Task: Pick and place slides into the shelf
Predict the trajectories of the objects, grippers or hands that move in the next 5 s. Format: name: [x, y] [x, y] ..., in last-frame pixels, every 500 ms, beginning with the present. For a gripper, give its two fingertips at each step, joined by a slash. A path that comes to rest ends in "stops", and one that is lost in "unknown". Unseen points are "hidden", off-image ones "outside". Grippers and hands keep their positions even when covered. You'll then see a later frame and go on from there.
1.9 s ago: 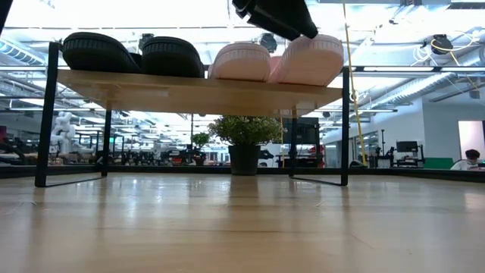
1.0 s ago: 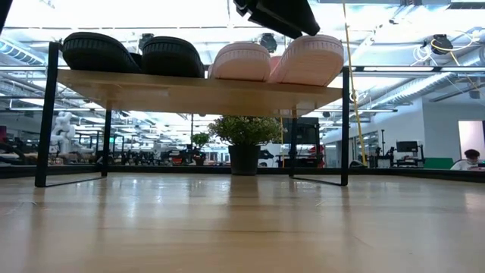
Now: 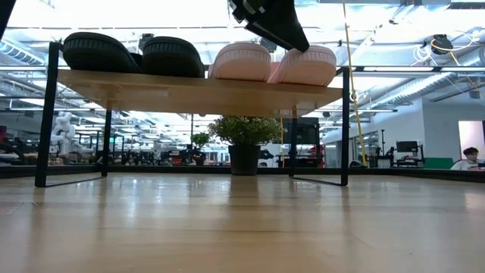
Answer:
right gripper: [305, 51]/[292, 51] outside outside [386, 73]/[392, 76] [365, 122]/[372, 128] [351, 131]/[358, 139] [341, 130]/[346, 139] [335, 134]/[340, 143] [331, 136]/[335, 147] [336, 136]/[339, 147] [341, 135]/[344, 148]

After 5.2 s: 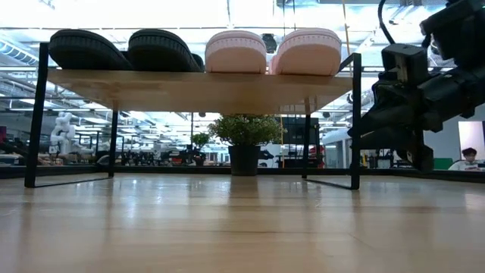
right gripper: [348, 133]/[351, 147] [364, 148]/[368, 160] [378, 133]/[380, 145] [394, 89]/[398, 98] [411, 45]/[416, 51] [424, 10]/[430, 14] outside outside outside outside outside
left gripper: outside outside outside outside outside outside outside [65, 28]/[61, 46] [45, 21]/[43, 41] outside outside

